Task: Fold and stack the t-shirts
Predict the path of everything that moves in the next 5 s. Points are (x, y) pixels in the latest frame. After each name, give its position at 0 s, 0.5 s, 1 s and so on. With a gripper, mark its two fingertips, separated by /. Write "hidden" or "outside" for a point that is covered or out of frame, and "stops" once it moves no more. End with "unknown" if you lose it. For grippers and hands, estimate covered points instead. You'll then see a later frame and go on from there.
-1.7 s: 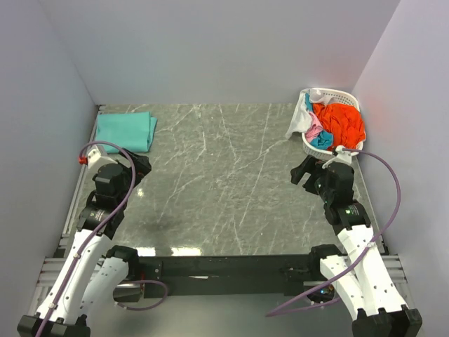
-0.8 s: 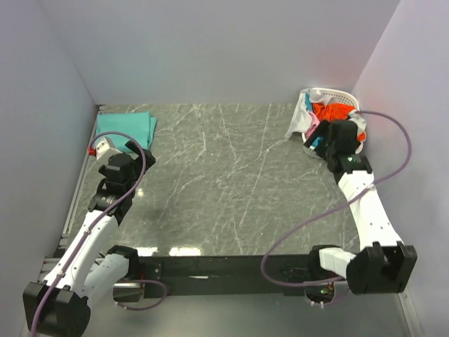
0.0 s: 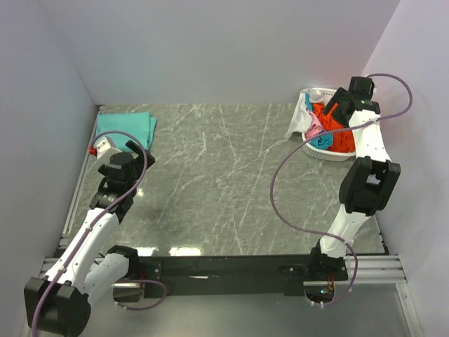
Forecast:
orange t-shirt: (341, 125) (341, 125) (341, 125) (341, 125) (340, 125) (339, 118) (318, 109) (255, 119) (215, 159) (228, 184) (228, 184)
robot's left gripper: (129, 167)/(146, 151) (130, 168)/(147, 152) (130, 168)/(147, 152) (131, 169)/(149, 154) (131, 170)/(149, 154) (132, 170)/(150, 154) (134, 169)/(152, 154) (133, 166)/(150, 151) (134, 174)/(150, 157) (159, 199)/(174, 184) (173, 210)/(179, 204)
robot's right gripper: (327, 114)/(345, 126) (327, 114)/(345, 124) (336, 120)/(352, 132) (333, 130)/(344, 137) (338, 133)/(338, 133) (347, 113)/(347, 113) (318, 68)/(318, 68) (265, 54)/(265, 54) (254, 121)/(256, 121) (273, 154)/(288, 159) (269, 156)/(284, 159)

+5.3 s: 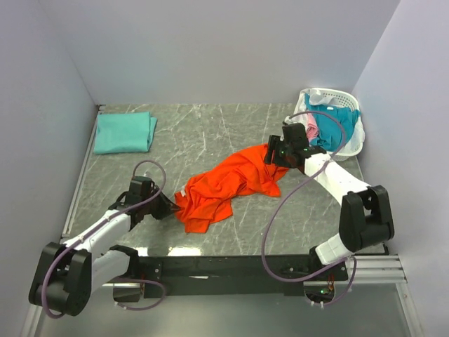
orange t-shirt: (228, 184) (228, 184) (227, 183) (223, 180) (217, 168) (220, 159) (217, 133) (214, 148) (215, 169) stops
robot's left gripper: (179, 208)/(179, 208) (176, 202)/(176, 202) (175, 201)/(175, 201) (169, 174)/(169, 174) (135, 129)/(135, 129) (129, 107)/(129, 107) (120, 83)/(120, 83) (129, 139)/(129, 139) (148, 161)/(151, 158) (141, 169)/(156, 153) (161, 209)/(174, 197)
robot's right gripper: (264, 160)/(279, 163) (266, 166)/(280, 167) (271, 181)/(274, 181) (279, 161)/(279, 161) (315, 123)/(315, 123) (319, 109)/(319, 109) (319, 90)/(319, 90) (311, 138)/(311, 138) (297, 155)/(297, 155) (297, 147)/(313, 154) (301, 147)/(317, 156)

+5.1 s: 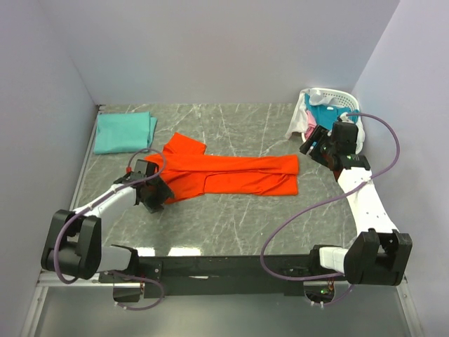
orange t-shirt: (216, 171) (216, 171) (216, 171) (216, 171) (216, 171) (216, 171) (219, 164) (199, 154) (200, 169) (217, 106) (210, 87)
robot's left gripper: (163, 207)/(174, 197) (170, 194)/(170, 194) (164, 192)/(164, 192) (163, 192)/(163, 192) (163, 192)/(163, 192) (161, 187)/(161, 187) (141, 142)/(141, 142) (66, 113)/(66, 113) (84, 52)/(84, 52) (113, 11)/(113, 11) (125, 81)/(125, 81)
robot's right gripper: (301, 147)/(317, 156) (300, 147)/(316, 156) (297, 169)/(309, 177) (293, 171)/(302, 176) (293, 171)/(294, 172) (294, 163)/(294, 163) (308, 134)/(308, 134) (356, 122)/(356, 122) (343, 88)/(343, 88) (319, 48)/(319, 48) (306, 93)/(306, 93)

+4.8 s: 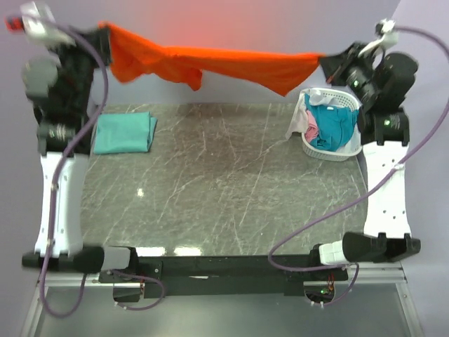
orange t-shirt: (207, 64) (215, 130) (217, 153) (215, 158) (215, 161) (215, 161) (216, 156) (218, 155) stops
robot's left gripper: (106, 29)/(106, 29) (150, 160)/(150, 160) (147, 189)/(147, 189) (142, 200)/(142, 200) (144, 193)/(144, 193) (156, 180)/(156, 180) (161, 159)/(161, 159) (169, 146)/(169, 146) (175, 134)/(176, 134) (162, 140)/(180, 132) (162, 170)/(180, 159)
robot's right gripper: (320, 57)/(320, 57) (288, 153)/(288, 153) (290, 183)/(290, 183) (296, 191)/(296, 191) (295, 197)/(295, 197) (294, 194)/(294, 194) (294, 181)/(294, 181) (294, 176)/(294, 176) (296, 174)/(296, 174) (294, 166)/(305, 172) (273, 182)/(285, 186)

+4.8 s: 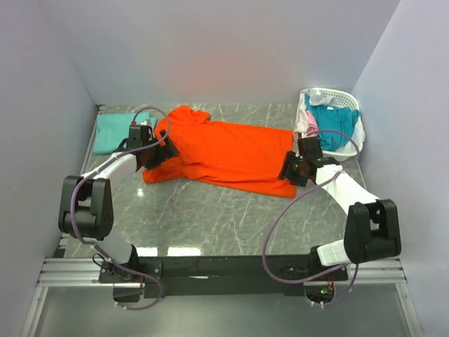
orange t-shirt: (220, 153) (216, 156) (213, 164) (212, 173) stops
robot's left gripper: (161, 163)/(179, 153) (158, 173)/(174, 160) (147, 199)/(163, 183) (148, 194)/(164, 177) (171, 196)/(186, 185) (180, 189)/(181, 188) (181, 182)/(181, 182) (188, 175)/(188, 175) (190, 168)/(193, 166) (180, 169)/(200, 160) (187, 178)/(206, 169)
robot's right gripper: (278, 178)/(290, 182) (276, 190)/(287, 194) (281, 197)/(293, 202) (279, 190)/(292, 195) (276, 190)/(289, 194) (276, 190)/(289, 195) (277, 190)/(289, 194) (277, 190)/(290, 195) stops

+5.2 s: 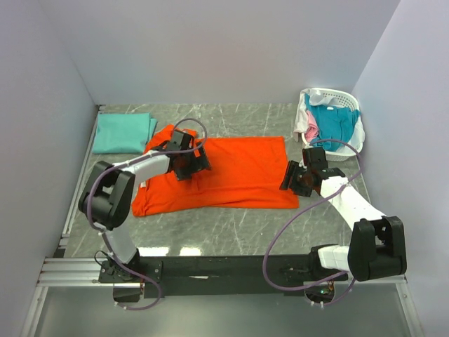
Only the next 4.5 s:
orange t-shirt: (212, 173) (213, 173) (213, 173) (213, 174) (212, 182) (211, 189) stops
robot's left gripper: (192, 177)/(211, 168) (196, 174)/(214, 165) (184, 165)/(203, 156) (175, 191)/(194, 181) (174, 201)/(191, 189) (168, 207)/(186, 194) (165, 147)/(182, 133) (170, 144)/(184, 134) (170, 146)/(181, 138) (173, 144)/(173, 144)
robot's right gripper: (280, 188)/(294, 192) (281, 188)/(295, 192) (266, 185)/(283, 187) (261, 197)/(279, 199) (267, 210)/(285, 216) (268, 210)/(287, 215) (267, 174)/(287, 180) (273, 173)/(293, 179) stops

